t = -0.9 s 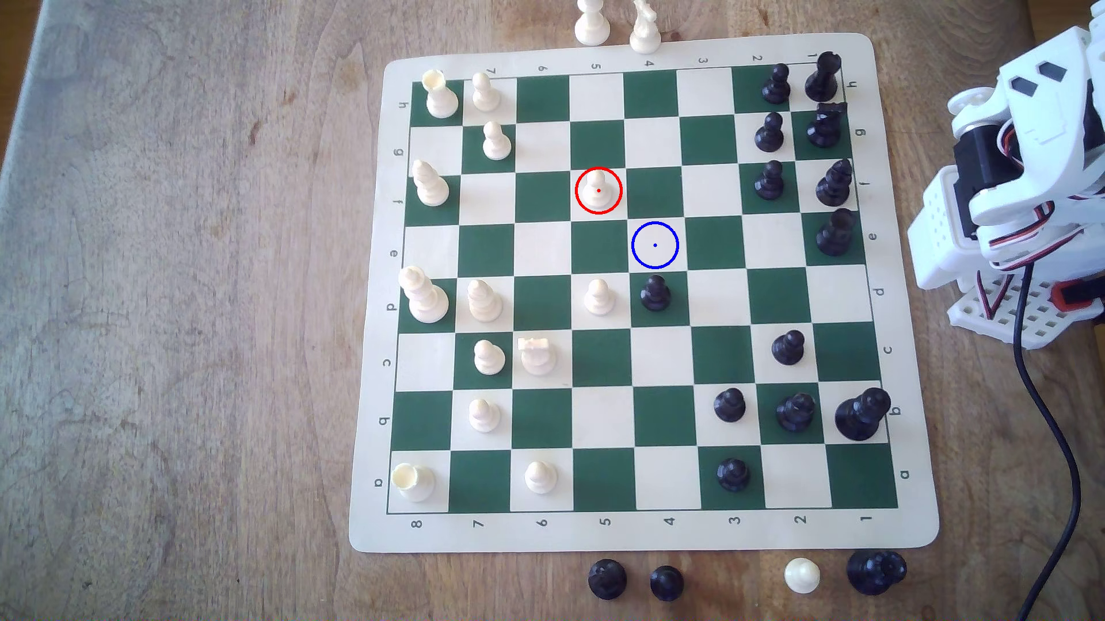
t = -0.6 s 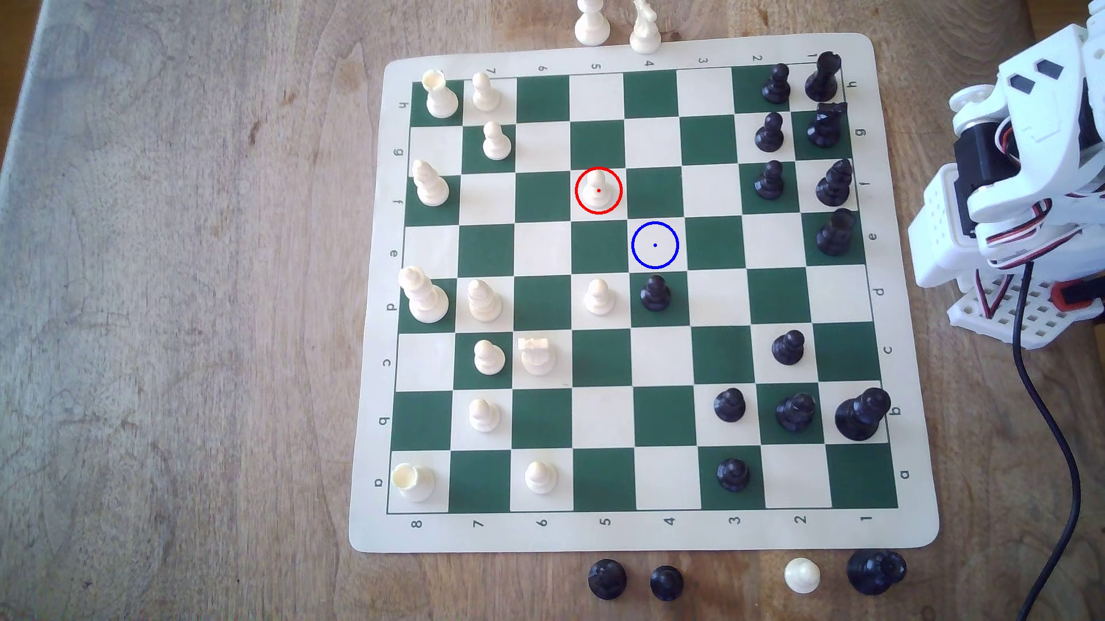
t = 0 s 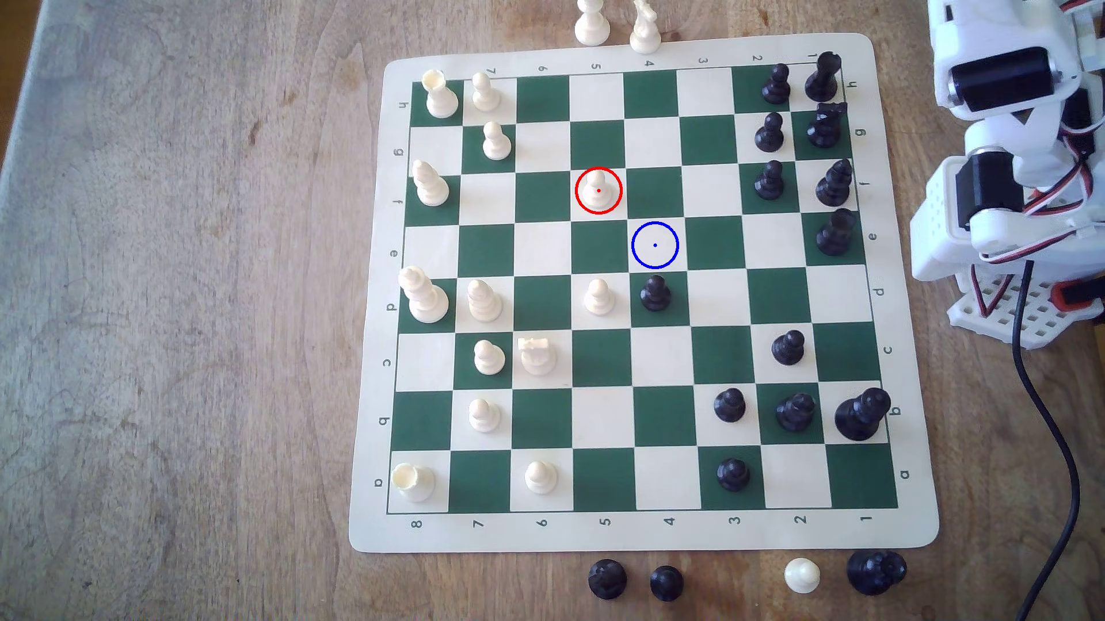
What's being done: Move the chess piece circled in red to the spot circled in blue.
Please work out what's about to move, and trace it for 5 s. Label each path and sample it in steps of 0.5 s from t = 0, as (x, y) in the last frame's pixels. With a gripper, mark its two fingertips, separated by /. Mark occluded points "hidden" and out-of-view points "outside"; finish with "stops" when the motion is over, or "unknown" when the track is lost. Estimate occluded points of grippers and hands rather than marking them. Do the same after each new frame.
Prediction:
gripper: outside (693, 41)/(693, 41) (648, 110)/(648, 110) (617, 142)/(618, 136) (596, 178)/(604, 155) (593, 191)/(602, 168) (583, 190)/(592, 168) (579, 199)/(587, 178) (580, 206)/(583, 196) (577, 203)/(581, 194) (596, 202)/(599, 192)

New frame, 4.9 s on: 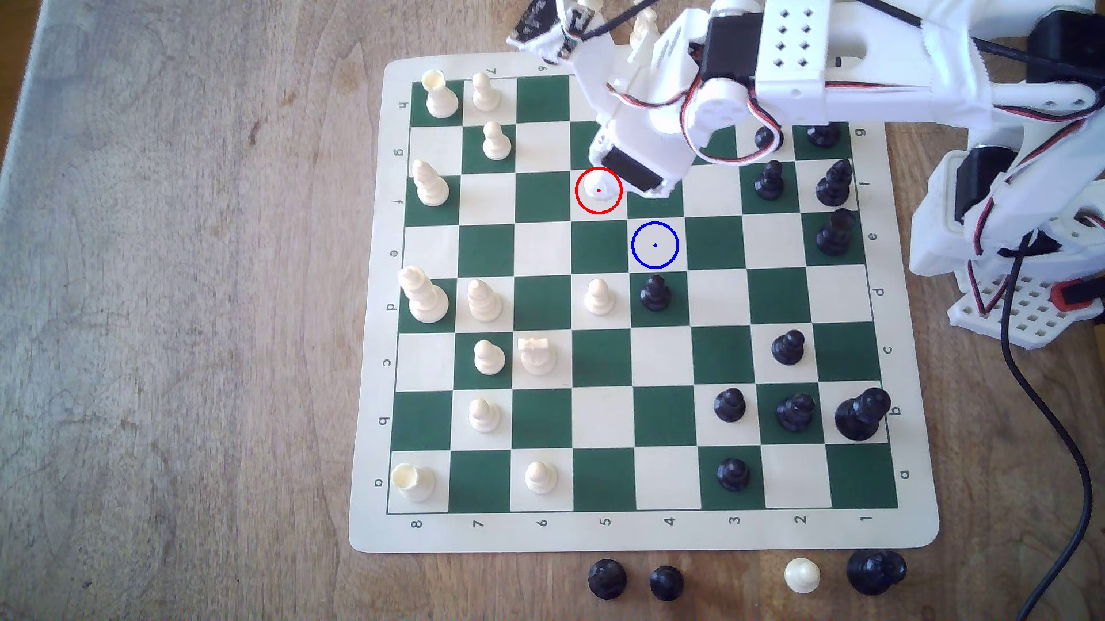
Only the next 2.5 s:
white pawn: (601, 181) (658, 229) (656, 242) stops
gripper: (587, 197)/(590, 187) (648, 241)/(649, 231) (645, 254)/(646, 244) (646, 260)/(647, 250) (646, 256)/(647, 246) (647, 257)/(649, 234)

